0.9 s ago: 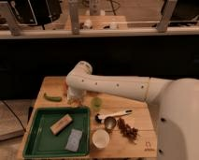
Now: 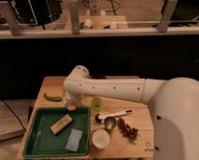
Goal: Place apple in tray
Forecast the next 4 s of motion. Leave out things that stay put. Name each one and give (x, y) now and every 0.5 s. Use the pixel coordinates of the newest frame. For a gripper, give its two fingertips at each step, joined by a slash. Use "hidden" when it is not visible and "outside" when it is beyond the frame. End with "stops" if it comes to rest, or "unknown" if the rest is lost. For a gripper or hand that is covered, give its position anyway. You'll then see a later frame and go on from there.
red-yellow apple: (72, 106) (72, 106) (72, 107) (71, 109) (70, 111) (69, 115) (69, 118) (71, 119) (72, 118)
robot's right gripper: (73, 107)/(71, 107) (73, 108)/(71, 108) (72, 109)/(70, 109) (72, 111)/(70, 111) (71, 112)/(69, 112) (70, 116)/(67, 117) (70, 120)/(67, 121) (73, 122)/(70, 122) (79, 121)/(65, 122)

